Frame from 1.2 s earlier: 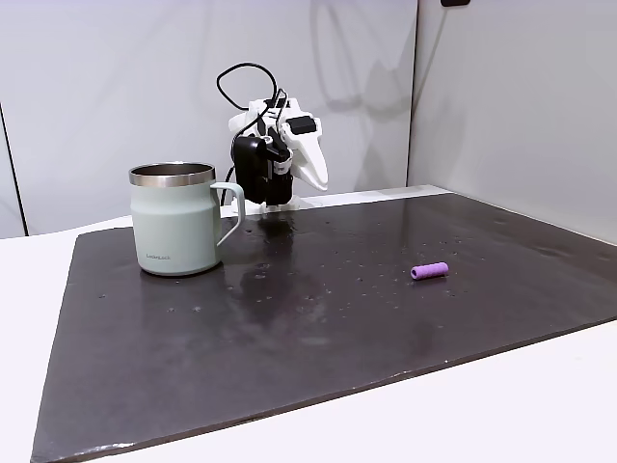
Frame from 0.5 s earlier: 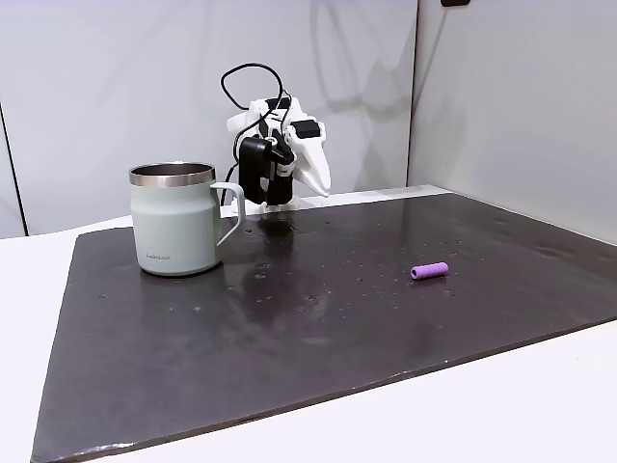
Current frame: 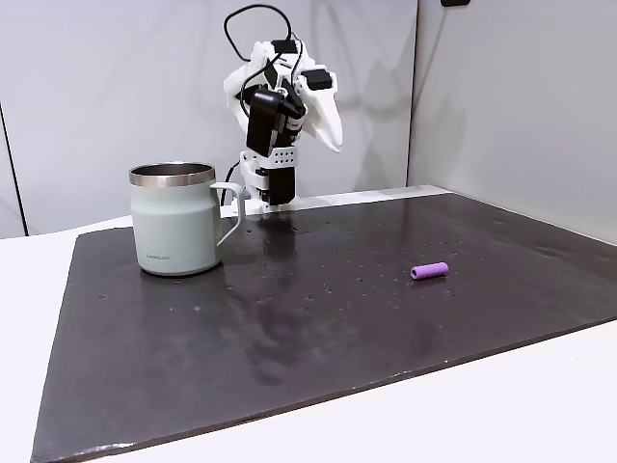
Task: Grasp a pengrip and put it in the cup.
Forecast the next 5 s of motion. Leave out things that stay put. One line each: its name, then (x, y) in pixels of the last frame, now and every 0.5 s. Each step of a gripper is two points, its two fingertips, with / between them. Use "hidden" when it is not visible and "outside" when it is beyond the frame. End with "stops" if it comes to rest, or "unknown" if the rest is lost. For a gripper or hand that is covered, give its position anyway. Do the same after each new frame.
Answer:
purple pen grip: (429, 271) (429, 271) (429, 271) (429, 271) (429, 271) (427, 270) (420, 223) (400, 125) (310, 112) (223, 113) (186, 113)
white robot gripper: (340, 149)/(336, 151) (373, 162)/(362, 165) (406, 175)/(387, 178) (429, 203)/(405, 204) (439, 253)/(414, 248) (437, 274)/(419, 268) (422, 225)/(414, 222) (402, 126)/(395, 125) (310, 112)/(308, 112) (221, 113)/(224, 113) (175, 109)/(186, 118)

